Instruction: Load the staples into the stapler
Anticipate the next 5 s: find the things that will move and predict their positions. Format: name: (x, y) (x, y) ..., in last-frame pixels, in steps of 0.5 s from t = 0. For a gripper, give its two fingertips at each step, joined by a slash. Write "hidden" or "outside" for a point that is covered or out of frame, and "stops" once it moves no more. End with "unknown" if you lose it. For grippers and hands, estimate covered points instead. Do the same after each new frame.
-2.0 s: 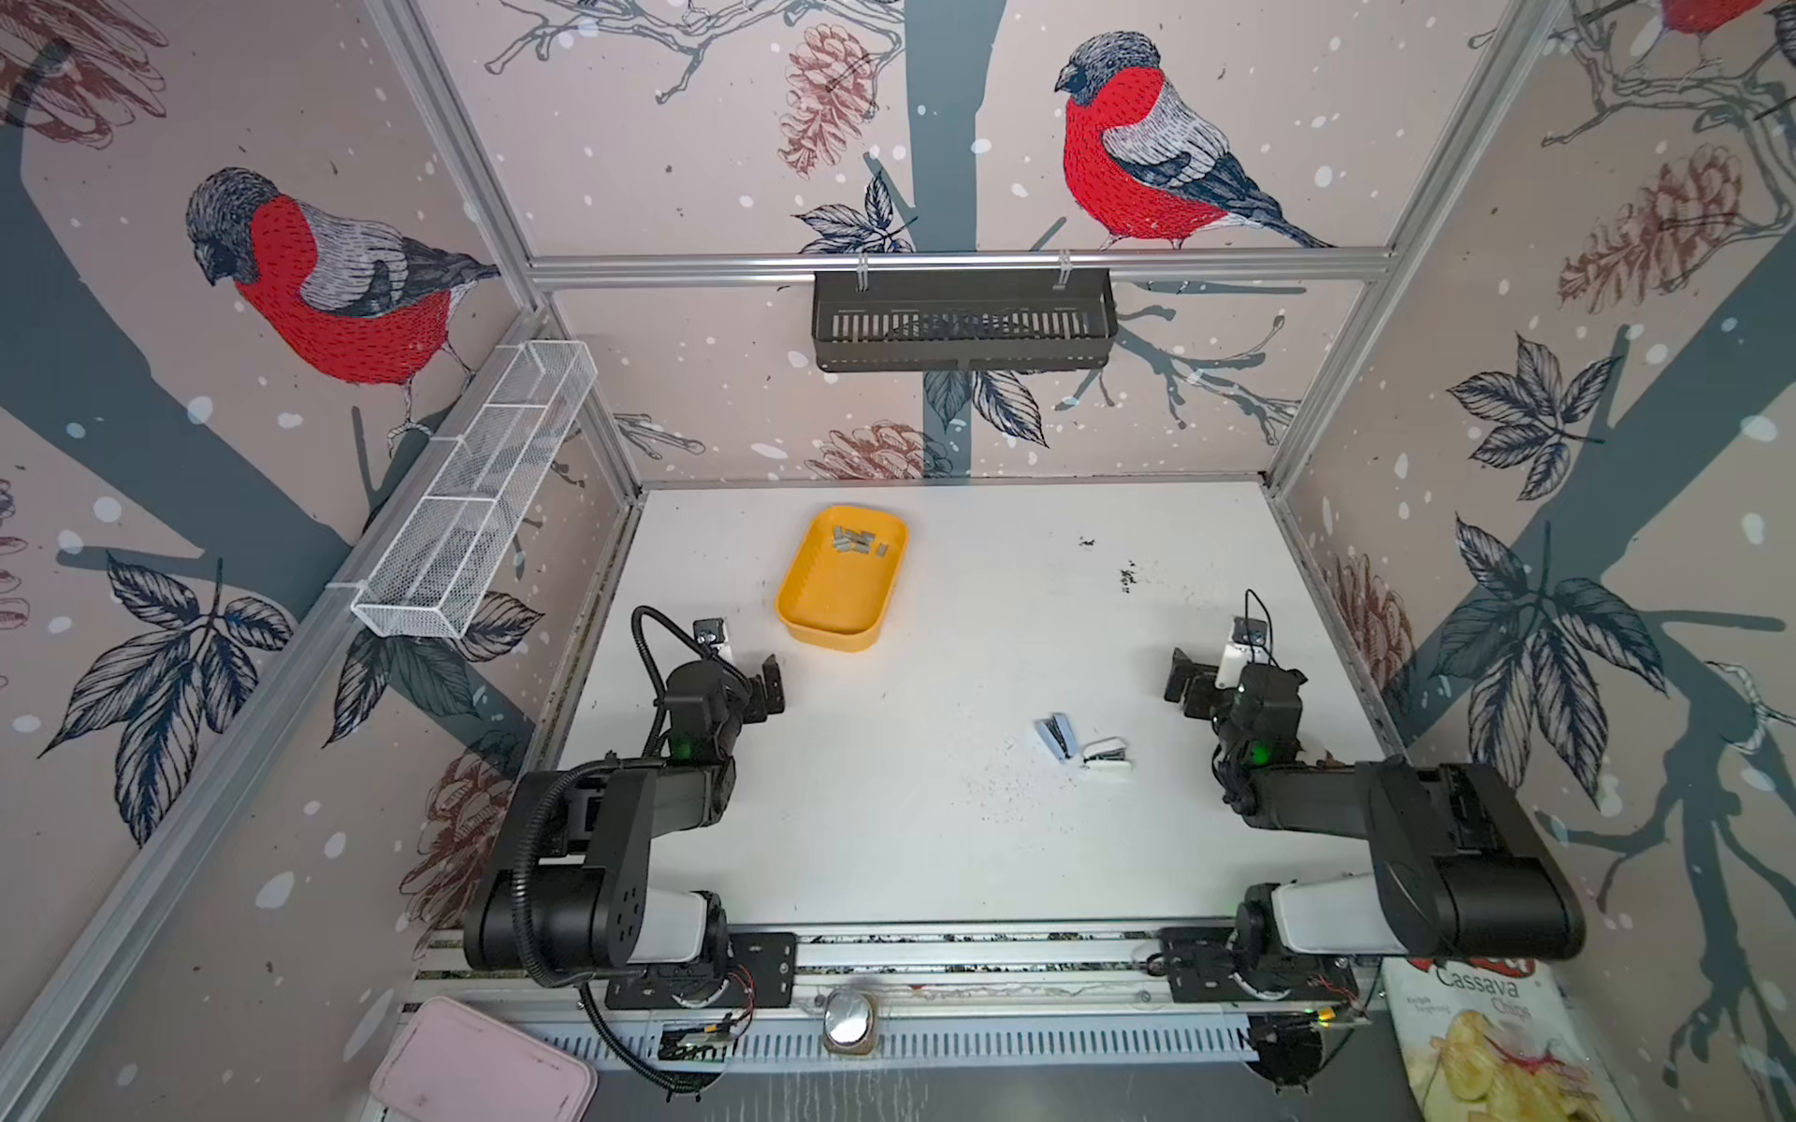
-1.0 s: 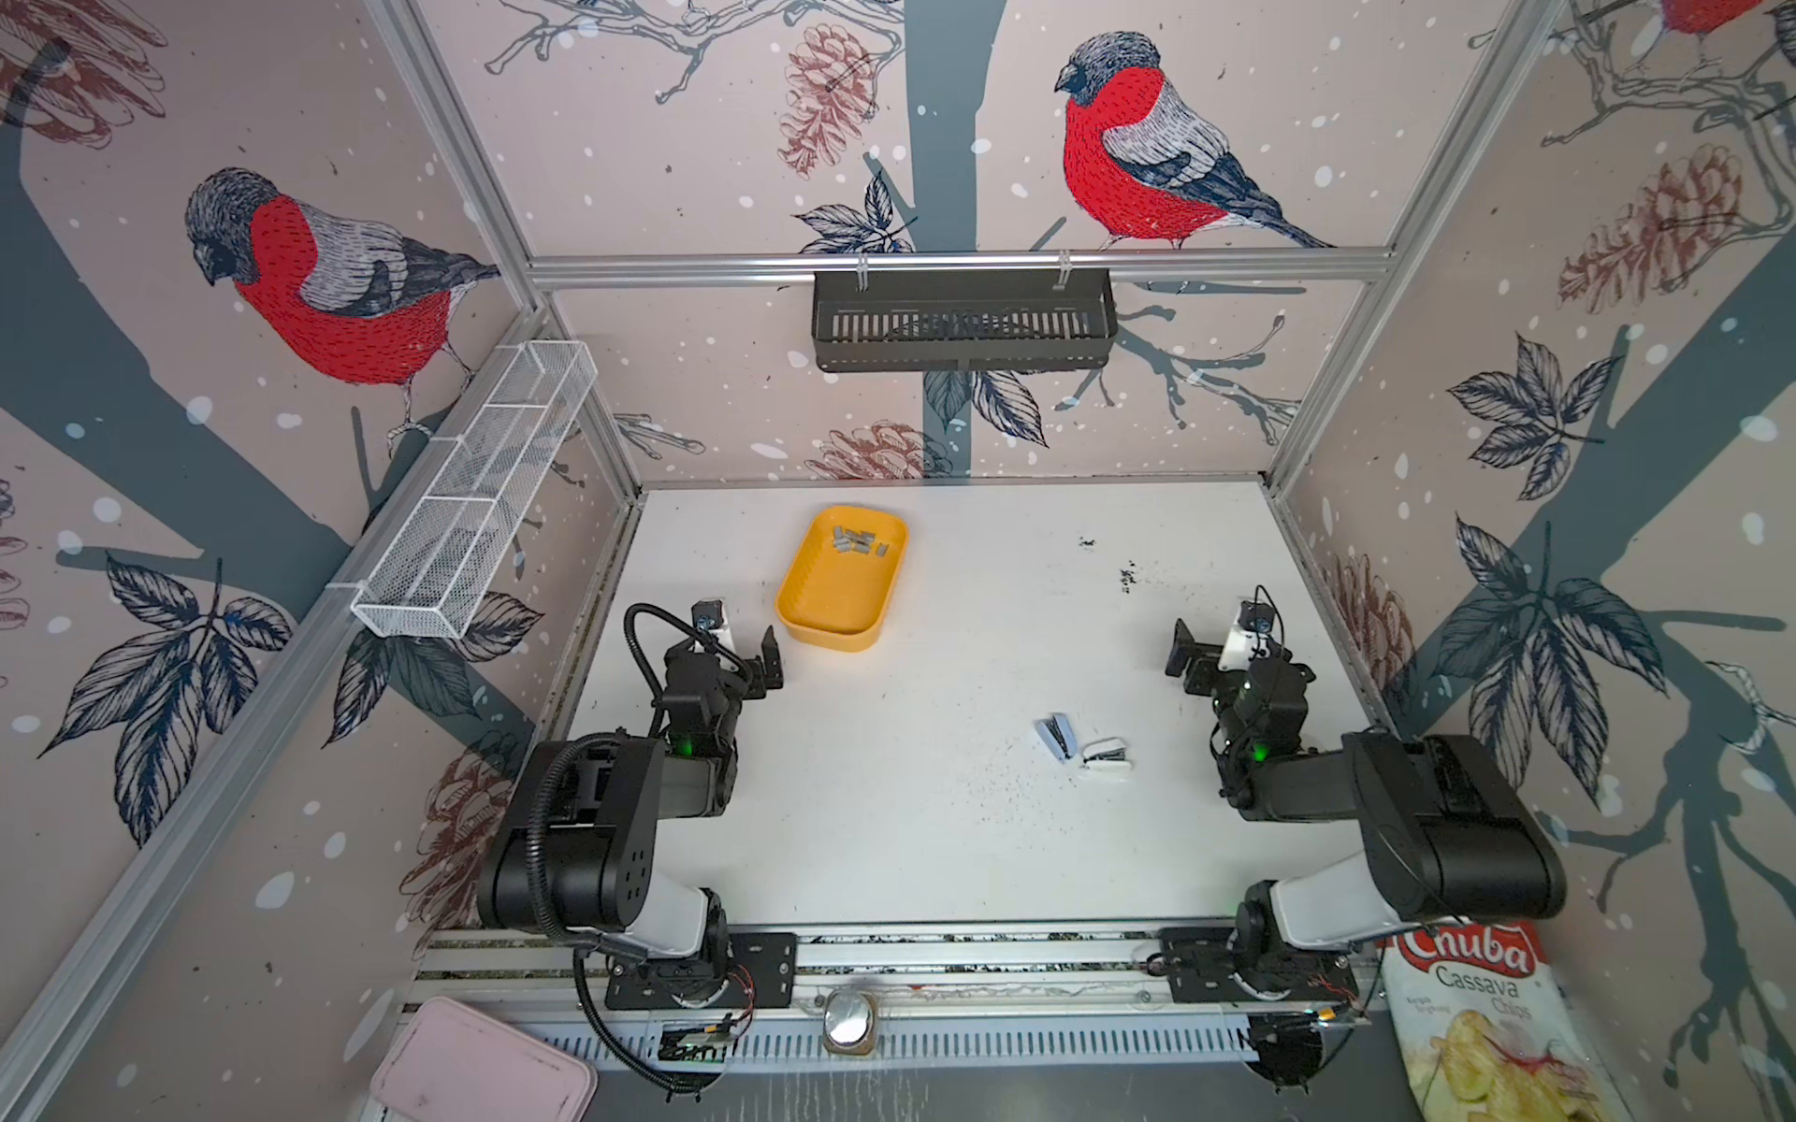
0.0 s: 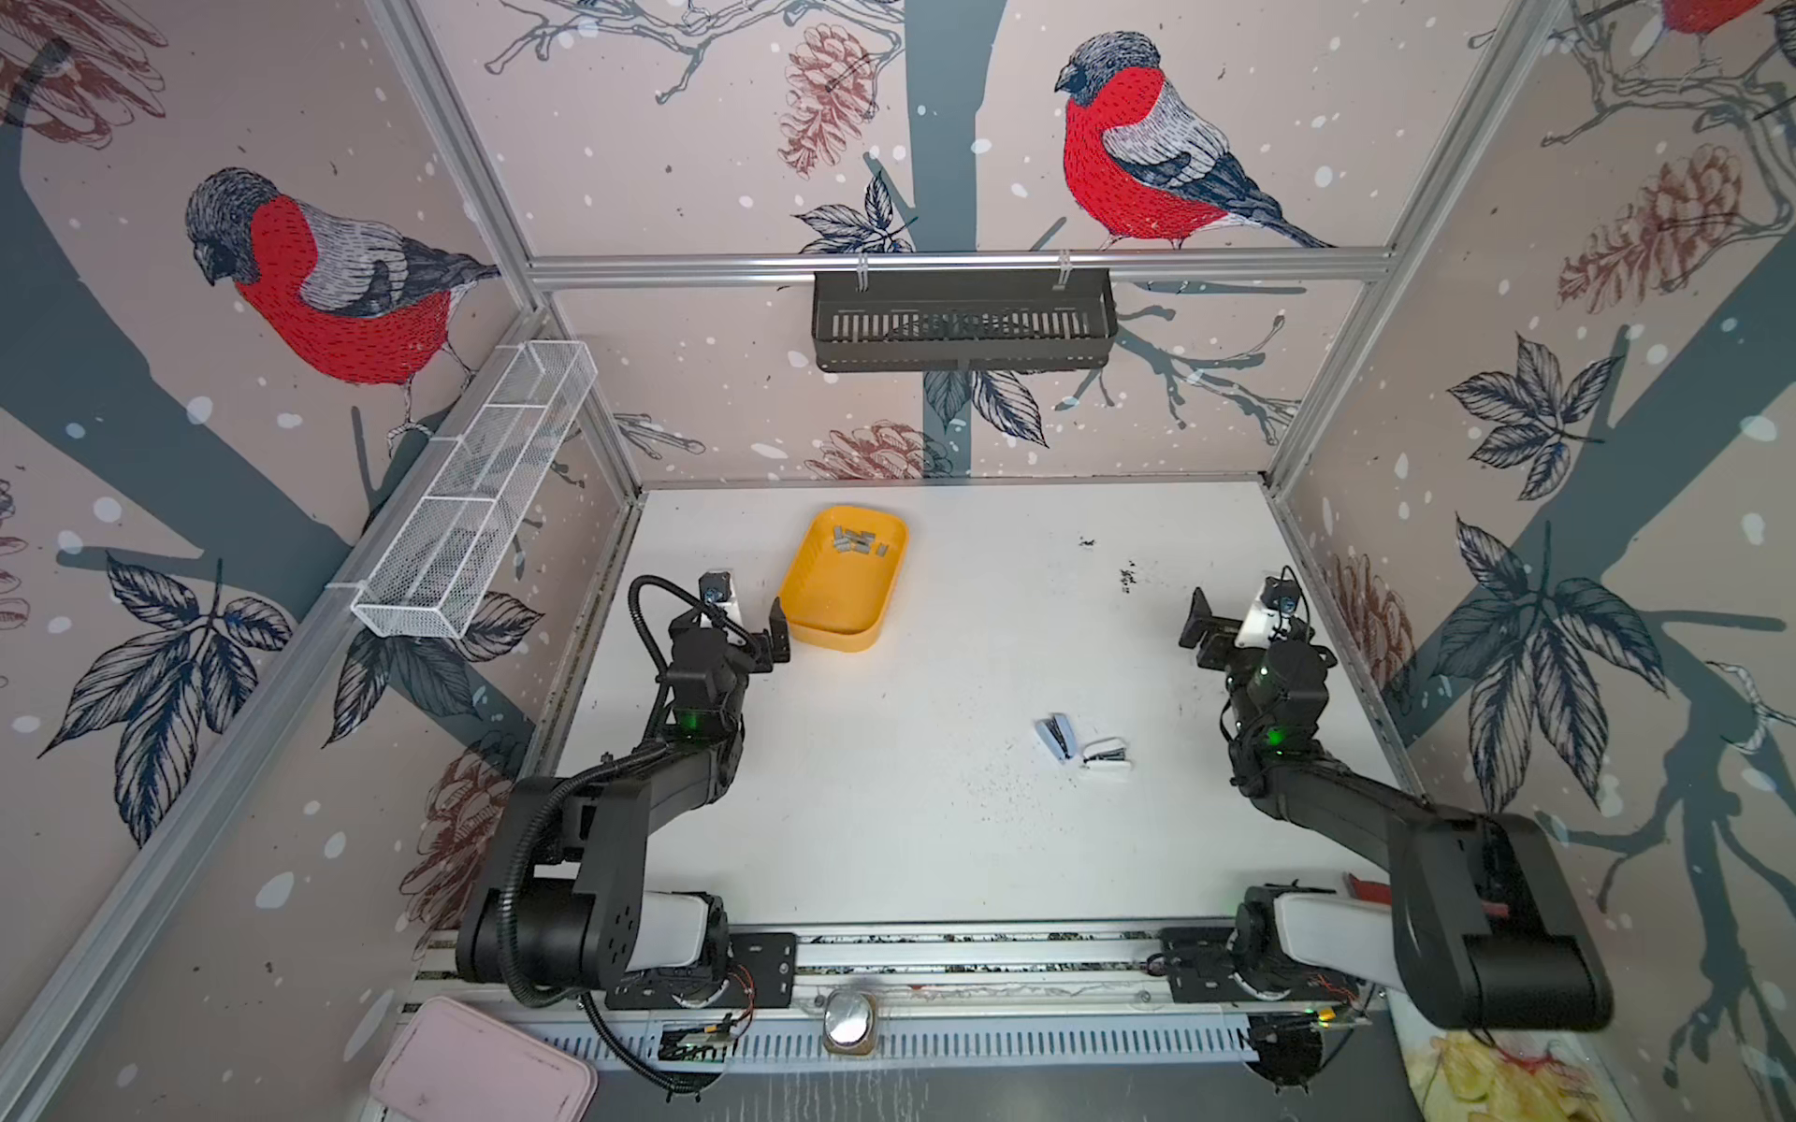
light blue stapler: (1055, 738) (1055, 738) (1055, 738) (1055, 738) (1039, 735) (983, 727) (982, 724) (982, 724) (981, 724) (974, 721) (968, 715)
robot's left gripper: (706, 604)/(776, 602) (794, 596)/(861, 602) (889, 651)/(946, 673) (888, 662)/(945, 682) (878, 656)/(938, 672) (861, 667)/(921, 679) (905, 703)/(954, 720) (958, 708)/(986, 715) (965, 716)/(979, 721) (964, 701)/(973, 707) (950, 671)/(969, 682)
robot's right gripper: (1202, 588)/(1272, 598) (1164, 593)/(1229, 608) (1078, 672)/(1131, 675) (1058, 713)/(1085, 713) (1034, 732)/(1053, 733) (960, 700)/(975, 701) (1049, 690)/(1070, 692) (1074, 695)/(1095, 695) (1076, 700)/(1097, 700) (1075, 705)/(1096, 705) (1056, 714)/(1076, 712)

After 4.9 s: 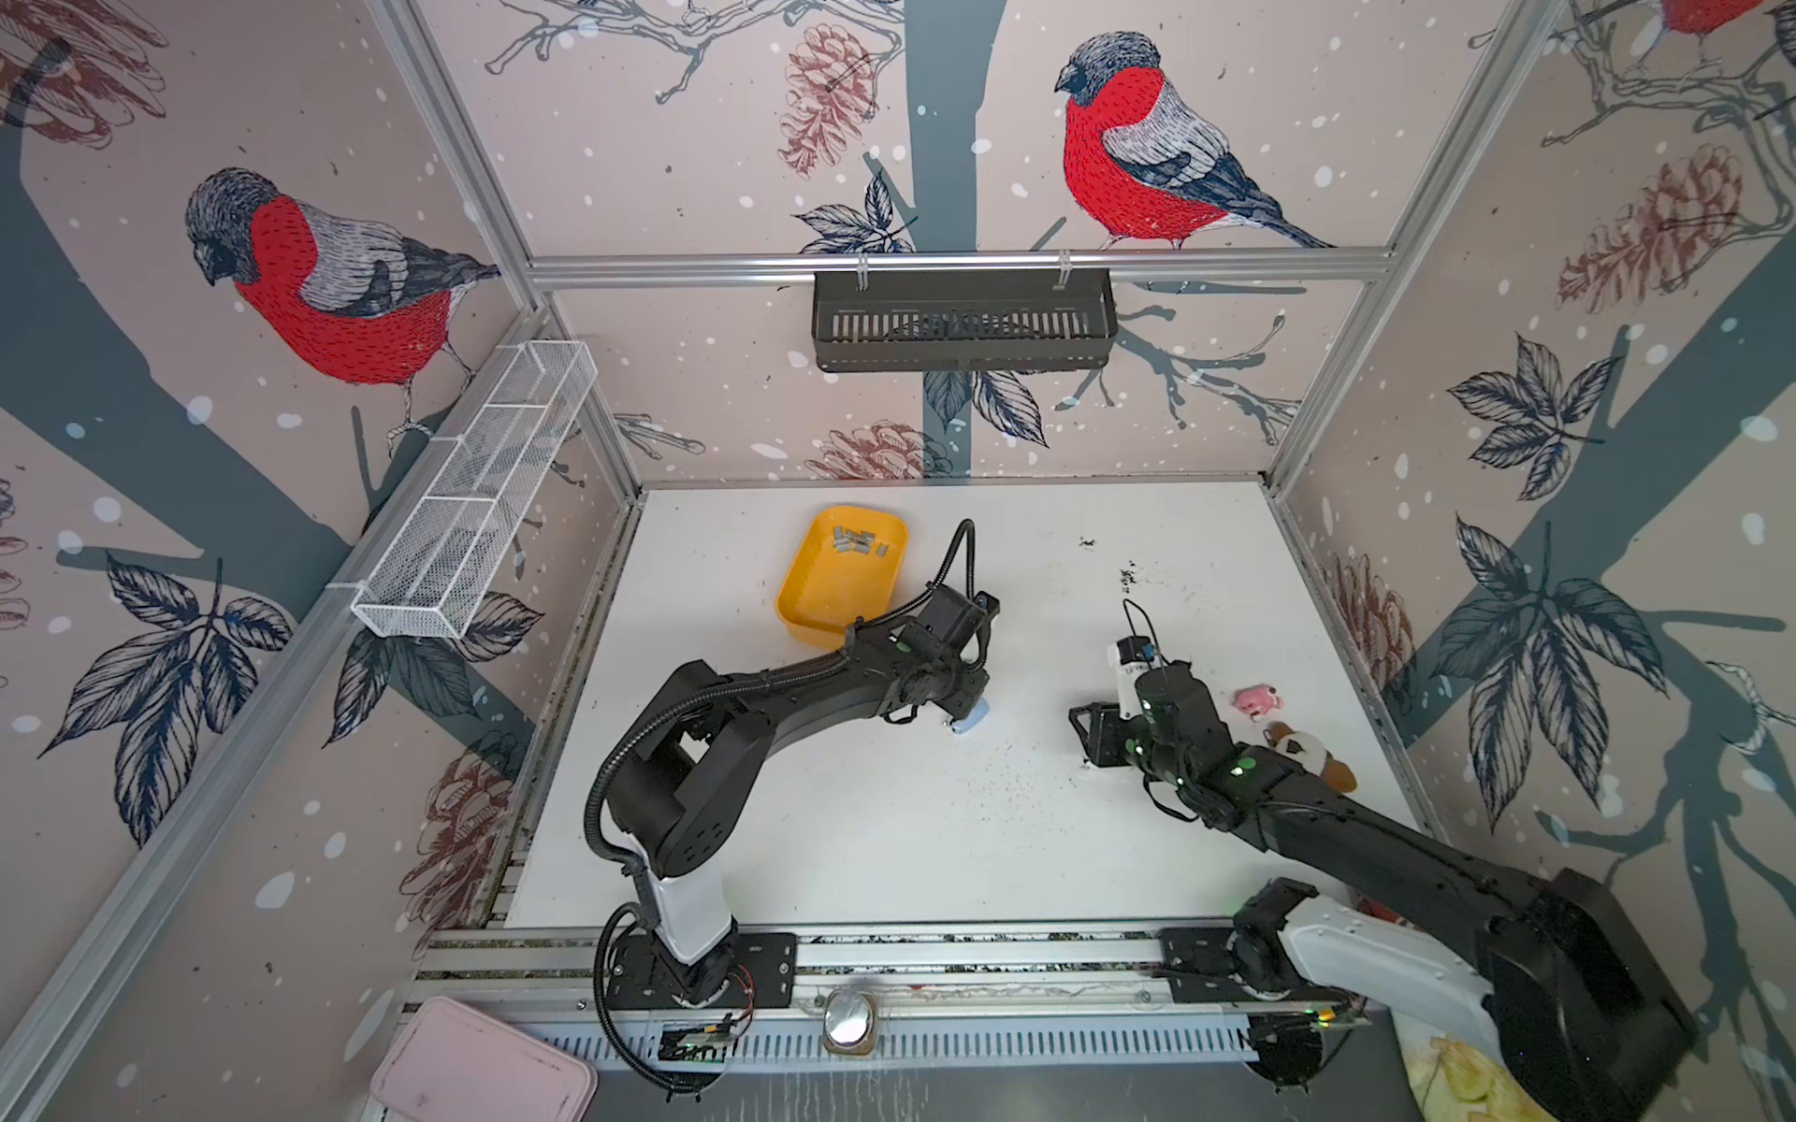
light blue stapler: (968, 715) (966, 713) (967, 712) (966, 716) (962, 718) (957, 712) (955, 712) (968, 715) (991, 720) (1014, 725) (1020, 738)
robot's left gripper: (956, 674)/(976, 687) (932, 730)/(953, 736) (956, 750)/(975, 748) (946, 738)/(963, 734) (931, 707)/(951, 704) (913, 718)/(935, 718) (912, 720)/(935, 722) (911, 718)/(934, 722) (961, 694)/(993, 722) (970, 699)/(992, 753) (955, 724)/(965, 779)
robot's right gripper: (1069, 711)/(1089, 711) (1018, 686)/(1034, 684) (980, 678)/(992, 676) (981, 710)/(988, 708) (970, 729)/(978, 727) (988, 694)/(997, 690) (970, 701)/(979, 695) (972, 710)/(975, 708) (1013, 690)/(1015, 690) (1013, 719)/(1014, 718) (992, 739)/(994, 738)

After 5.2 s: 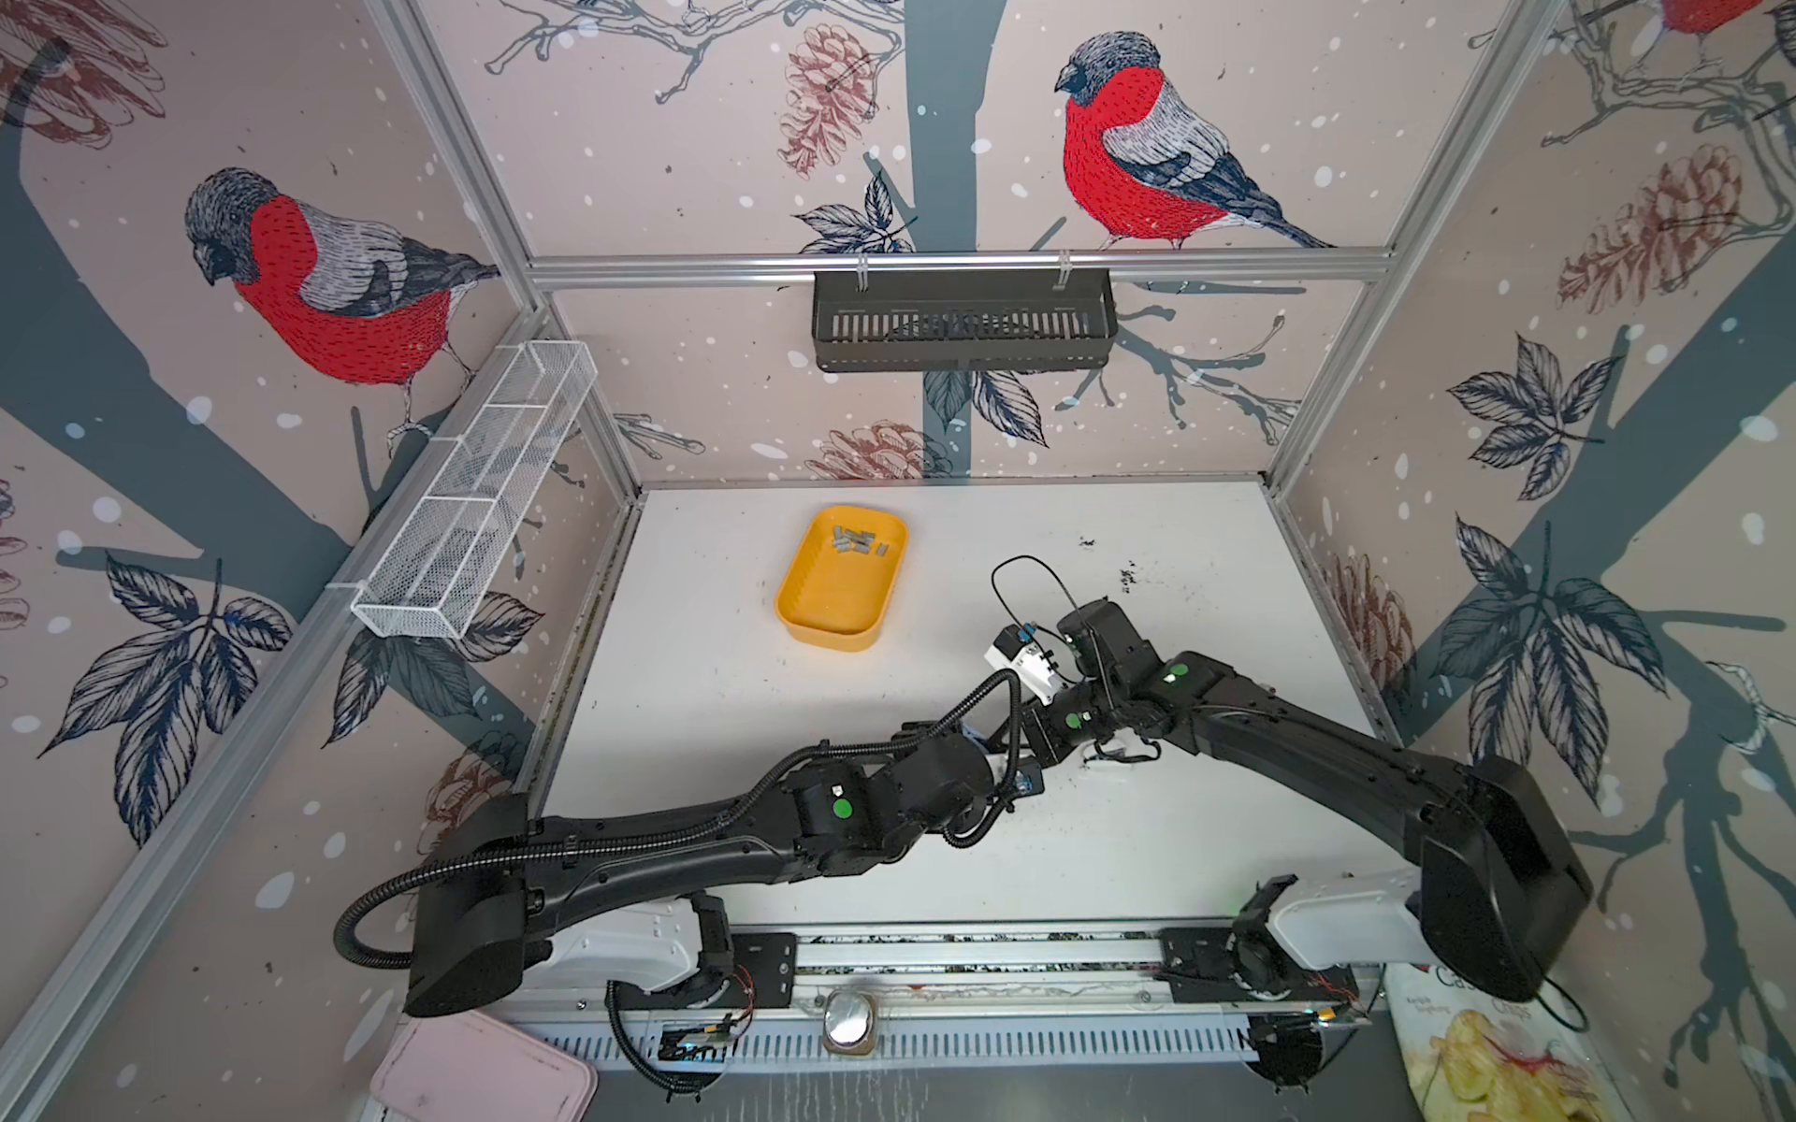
light blue stapler: (1021, 743) hidden hidden hidden (993, 721) (985, 721) stops
robot's left gripper: (957, 722)/(966, 776) (973, 739)/(978, 788) (980, 750)/(983, 779) (976, 750)/(979, 771) (969, 730)/(978, 750) (968, 707)/(981, 722) stops
robot's right gripper: (988, 745)/(989, 744) (986, 755)/(988, 754) (985, 755)/(987, 754) (989, 747)/(992, 745) (1021, 710)/(1031, 706) (1025, 696)/(1036, 692) (1002, 696)/(1012, 692) (993, 707)/(1001, 704) stops

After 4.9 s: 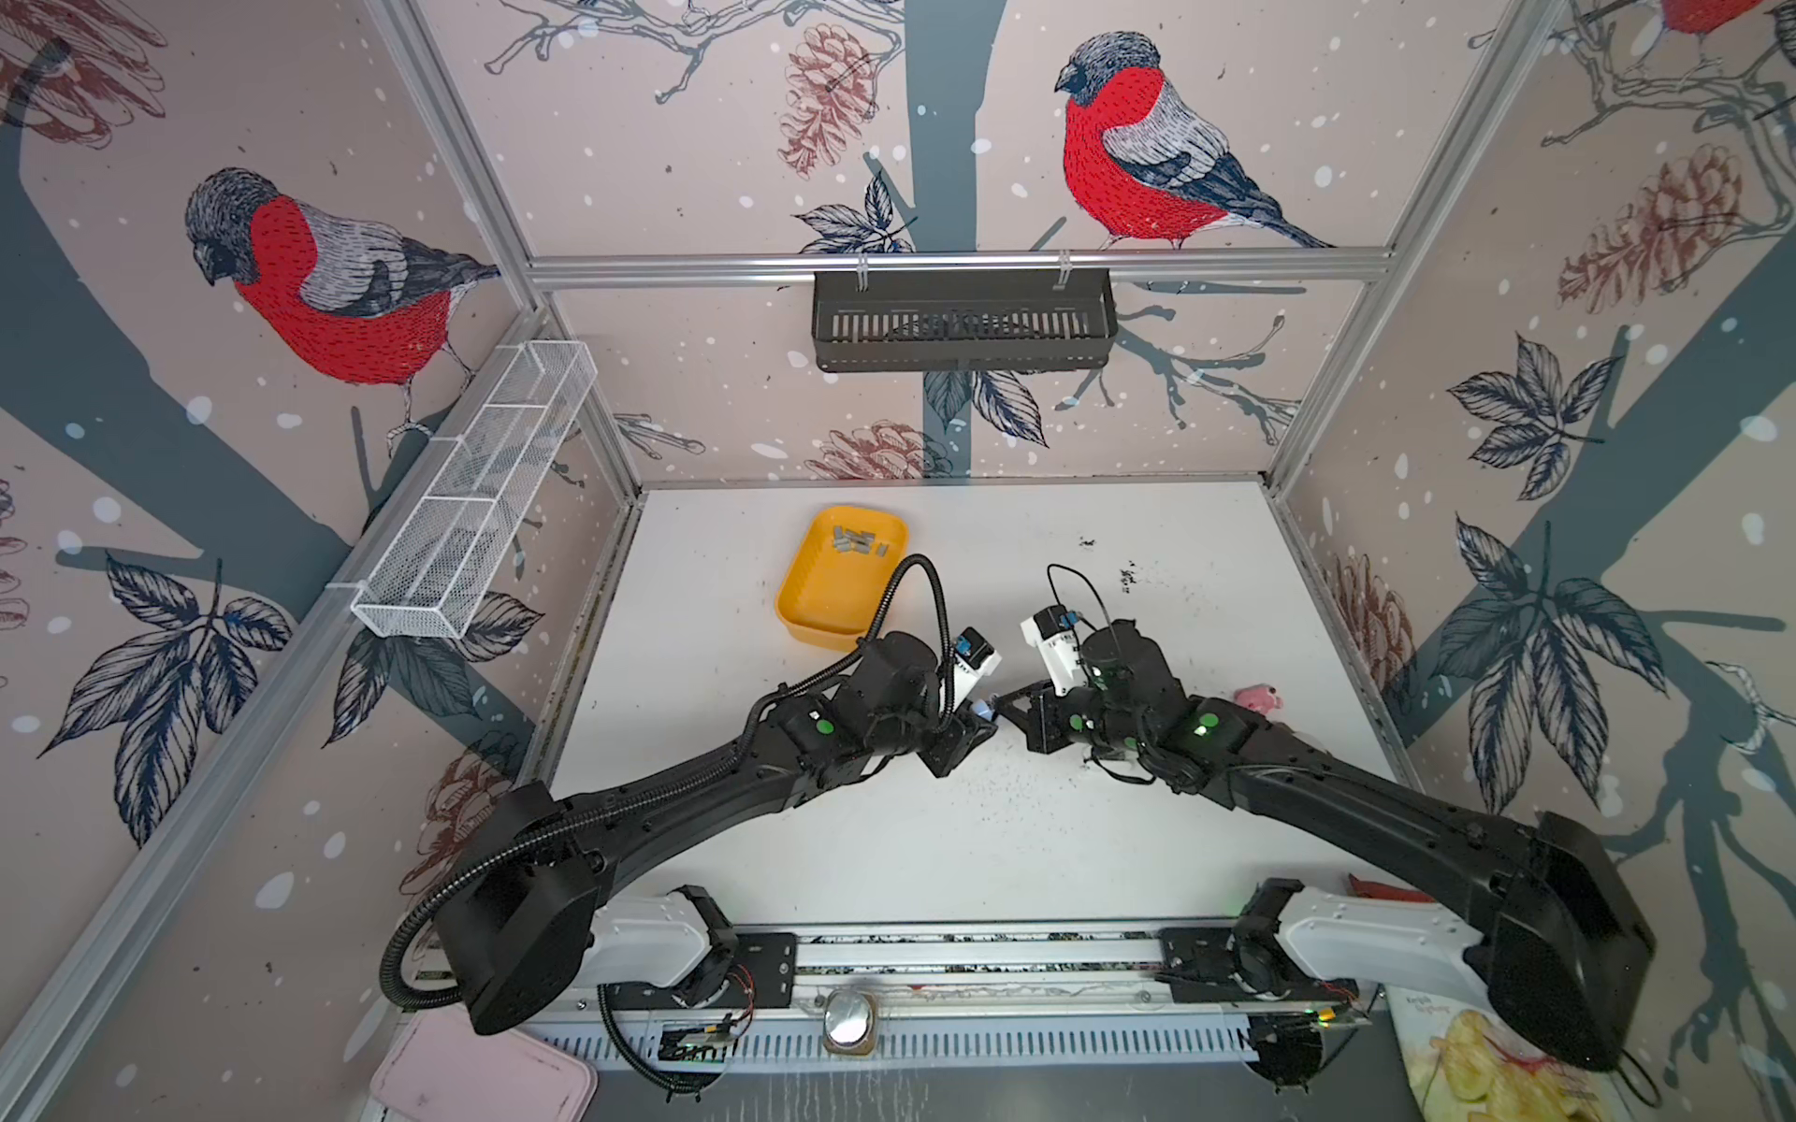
light blue stapler: (979, 715) (979, 715) (985, 710) (991, 712) (971, 712) (962, 676) (970, 702) (972, 716) (966, 712) (961, 708) (928, 725)
robot's left gripper: (974, 709)/(994, 730) (975, 705)/(994, 725) (975, 703)/(987, 716) (972, 699)/(985, 713) (962, 689)/(975, 702) (942, 649)/(952, 663) (958, 679)/(960, 696) (960, 690)/(959, 707) (958, 672)/(960, 727) (875, 671)/(919, 728) (847, 651)/(901, 706)
robot's right gripper: (996, 704)/(998, 704) (994, 704)/(995, 704) (1005, 694)/(1006, 694) (1024, 688)/(1033, 689) (1038, 667)/(1052, 665) (1042, 684)/(1056, 666) (989, 728)/(997, 693) (965, 740)/(970, 711) (960, 735)/(963, 722) (960, 722)/(969, 713) (914, 743)/(925, 736)

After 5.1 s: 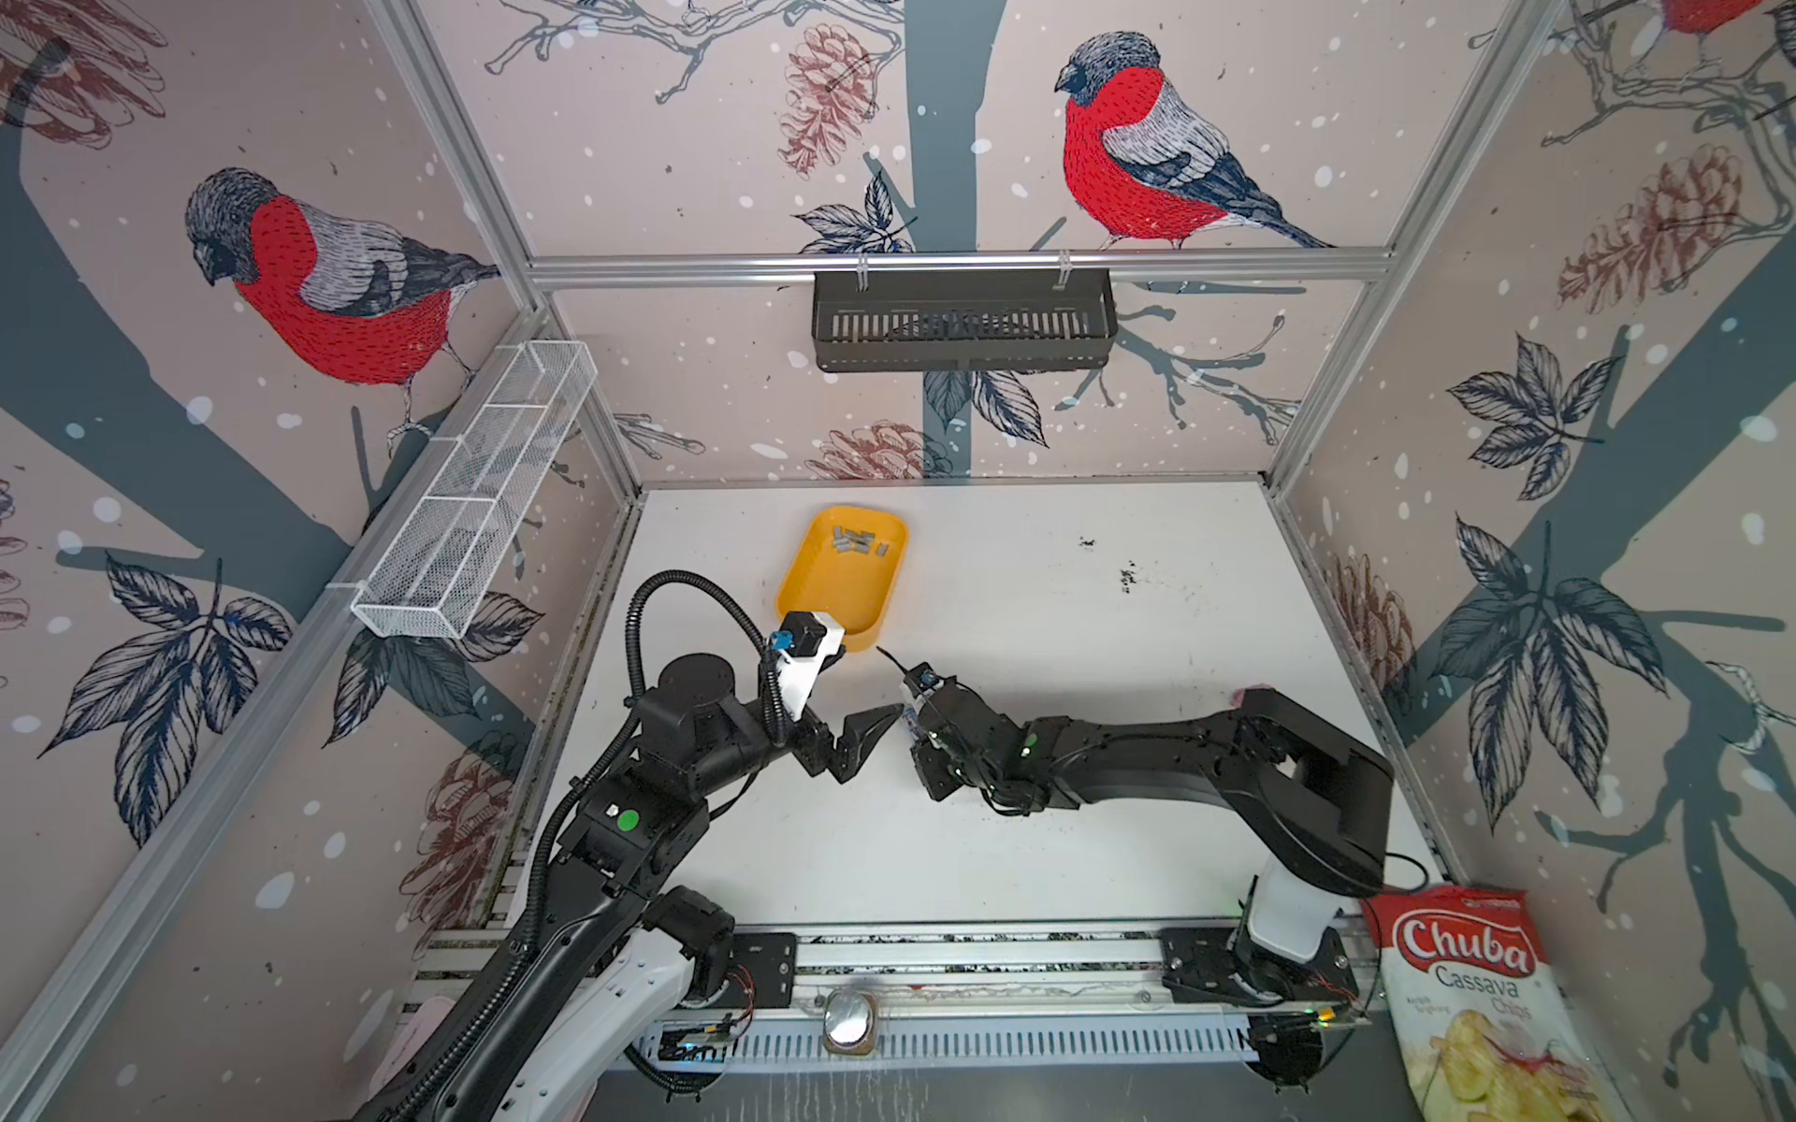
light blue stapler: (920, 729) (918, 735) (928, 754) stops
white stapler: hidden hidden hidden hidden (1106, 755) (1099, 752) (1080, 743) (1066, 738) stops
robot's left gripper: (846, 650)/(900, 706) (840, 649)/(896, 705) (850, 648)/(903, 704) (925, 669)/(975, 724) (942, 675)/(993, 721) (960, 688)/(1008, 731) (957, 695)/(1006, 738) (967, 694)/(1016, 734) (989, 692)/(1034, 731) (975, 702)/(1020, 743) (971, 705)/(1018, 742)
robot's right gripper: (913, 747)/(924, 740) (910, 754)/(928, 743) (943, 719)/(970, 707) (1063, 692)/(1095, 687) (1114, 724)/(1139, 733) (1107, 751)/(1129, 764) (1082, 737)/(1102, 746) (1072, 718)/(1095, 723) (1073, 759)/(1098, 765) (1099, 767)/(1115, 774) (1081, 749)/(1089, 753)

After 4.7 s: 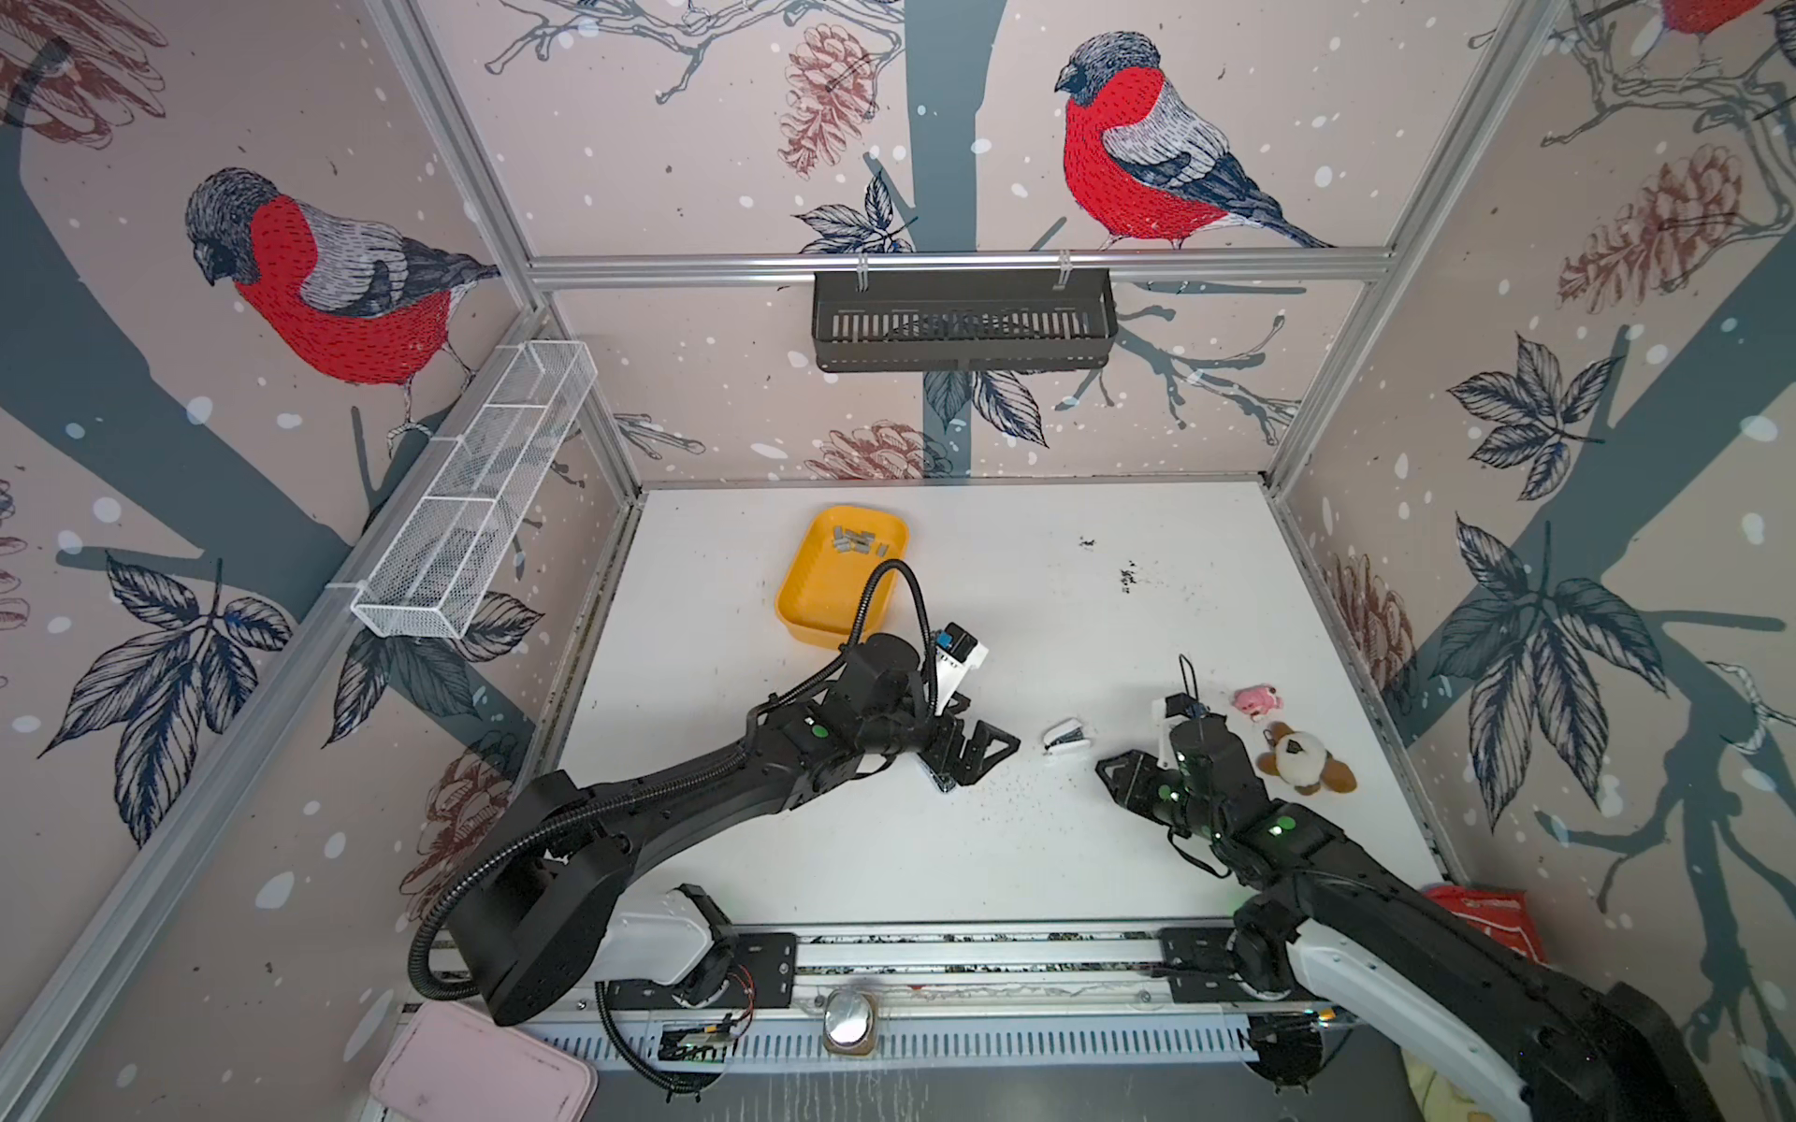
white stapler: (1066, 738) (1061, 732) (1059, 726) (1067, 724) (1071, 724) (1074, 724) (1067, 710) (1058, 696) stops
robot's left gripper: (970, 705)/(1017, 745) (971, 705)/(1018, 740) (970, 710)/(1016, 742) (966, 711)/(1013, 744) (962, 715)/(1009, 747) (959, 716)/(1008, 745) (974, 715)/(1017, 734) (996, 701)/(1028, 704) (1018, 687)/(1045, 686) stops
robot's right gripper: (1096, 763)/(1108, 770) (1082, 739)/(1087, 742) (1065, 696)/(1071, 698) (1059, 703)/(1067, 705) (1082, 698)/(1090, 700) (1073, 708)/(1082, 710) (1073, 701)/(1075, 702) (1065, 672)/(1067, 672) stops

